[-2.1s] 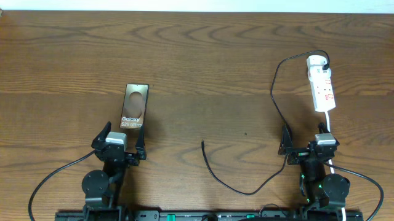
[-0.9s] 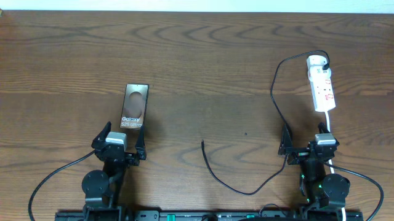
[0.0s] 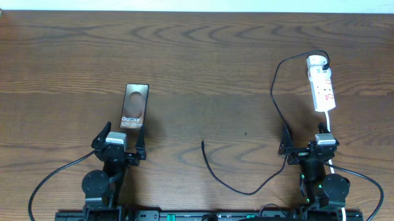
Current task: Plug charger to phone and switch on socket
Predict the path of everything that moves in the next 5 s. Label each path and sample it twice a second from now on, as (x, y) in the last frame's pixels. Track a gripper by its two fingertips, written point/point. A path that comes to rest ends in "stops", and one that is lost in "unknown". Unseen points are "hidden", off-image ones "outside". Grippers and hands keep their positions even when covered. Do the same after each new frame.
robot's left gripper: (114, 124)/(143, 128) (114, 124)/(143, 128) (114, 124)/(143, 128) (114, 124)/(143, 128) (109, 125)/(138, 127) (101, 111)/(133, 113) (111, 74)/(138, 73) (116, 87)/(145, 84) (120, 102)/(148, 100) (118, 99)/(146, 97) (117, 98)/(144, 98)

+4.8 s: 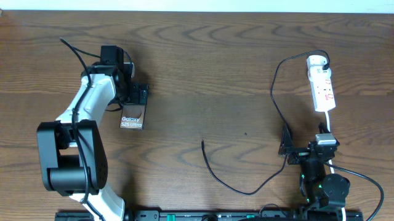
Galaxy smartphone: (134, 106) (134, 106) (134, 106) (134, 106) (134, 106) (134, 106) (133, 107) (133, 107) (133, 107) (132, 97) (136, 84)
robot's left gripper: (116, 99)/(144, 99) (119, 97)/(145, 97) (120, 100)/(147, 101) (121, 100)/(147, 101) (123, 101)/(148, 102) (123, 101)/(148, 102) (125, 102)/(146, 103) (126, 102)/(145, 103) (127, 102)/(145, 103) (126, 98)/(145, 99) (130, 79)/(148, 74)

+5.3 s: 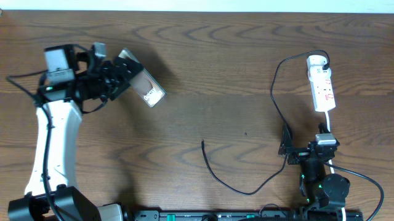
robot's left gripper: (131, 79)/(140, 66) (138, 81)/(132, 59) (139, 82)/(132, 59) (139, 82)/(132, 59) (139, 82)/(132, 59) (139, 82)/(132, 59) (140, 82)/(132, 59) (139, 82)/(132, 59) (139, 82)/(132, 59) (139, 82)/(132, 59) (142, 83)/(136, 60)
robot's right gripper: (285, 126)/(319, 124) (285, 126)/(319, 124) (285, 126)/(319, 124) (285, 126)/(319, 124) (285, 125)/(319, 123) (280, 119)/(313, 112) (242, 77)/(259, 62) (208, 80)/(217, 59) (171, 92)/(188, 71) (161, 94)/(180, 70) (151, 100)/(169, 76)

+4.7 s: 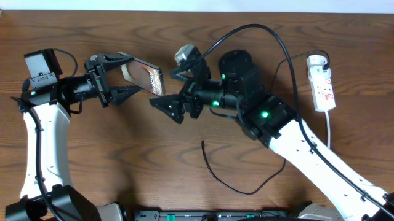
Galaxy smartphone: (142, 75) (143, 74) (145, 73) (146, 73) (149, 73) (151, 74) (146, 78) (147, 78) (161, 67) (192, 51) (235, 26)
robot's left gripper: (139, 82)/(132, 59) (143, 83)/(137, 60) (142, 83)/(137, 60) (142, 83)/(137, 60) (149, 84)/(145, 62) (146, 83)/(142, 60) (146, 83)/(142, 60) (151, 87)/(146, 58) (151, 85)/(146, 57) (147, 71)/(143, 47) (134, 53)/(137, 36)
robot's right gripper: (153, 101)/(171, 75) (149, 97)/(166, 76) (149, 92)/(163, 74) (148, 92)/(162, 75) (147, 91)/(155, 83) (158, 80)/(158, 80) (158, 80)/(158, 80) (152, 85)/(153, 85) (165, 73)/(165, 73) (203, 53)/(203, 53) (248, 28)/(249, 29)

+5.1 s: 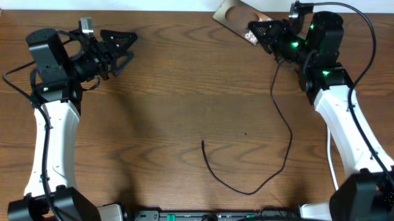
Galaxy smartphone: (243, 21) (207, 25) (186, 32) (177, 31) (170, 31) (168, 31) (165, 32) (163, 32) (161, 31) stops
robot's left gripper: (133, 51)/(136, 36) (135, 50)/(139, 32) (135, 42)/(137, 22) (148, 38)/(151, 16) (149, 37)/(148, 12) (152, 33)/(151, 17) (151, 28)/(151, 23) (151, 26)/(151, 25) (149, 24)/(149, 23) stops
robot's right gripper: (249, 24)/(249, 25) (215, 30)/(215, 30) (198, 36)/(198, 36) (183, 37)/(183, 38) (180, 36)/(180, 37) (177, 38)/(177, 39) (175, 38)/(175, 38) (175, 38)/(175, 38) (173, 38)/(173, 38) (173, 37)/(173, 38) (168, 40)/(168, 44)

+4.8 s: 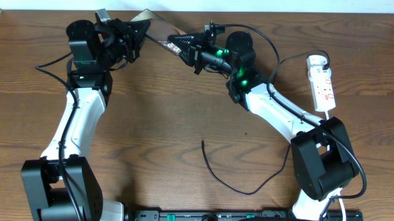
Galaxy smartphone: (159, 33) (160, 33) (161, 33) (161, 33) (156, 31) (140, 39) (123, 47) (117, 51) (114, 54) (111, 57) (111, 57)
robot's left gripper: (148, 23)/(148, 22) (149, 23)/(149, 23) (149, 24)/(149, 23) (149, 24)/(149, 23) (143, 21)/(143, 20) (127, 23)/(127, 22) (111, 31)/(111, 31) (109, 39)/(108, 39) (104, 40)/(103, 40) (100, 43)/(100, 42) (100, 43)/(100, 42)
robot's right gripper: (169, 39)/(169, 42) (167, 36)/(168, 49) (167, 35)/(168, 50) (167, 30)/(168, 54) (166, 30)/(168, 54) (167, 31)/(171, 51) (177, 42)/(188, 51) (183, 74)/(205, 77) (196, 113)/(219, 112) (204, 136)/(225, 132) (200, 147)/(222, 141)

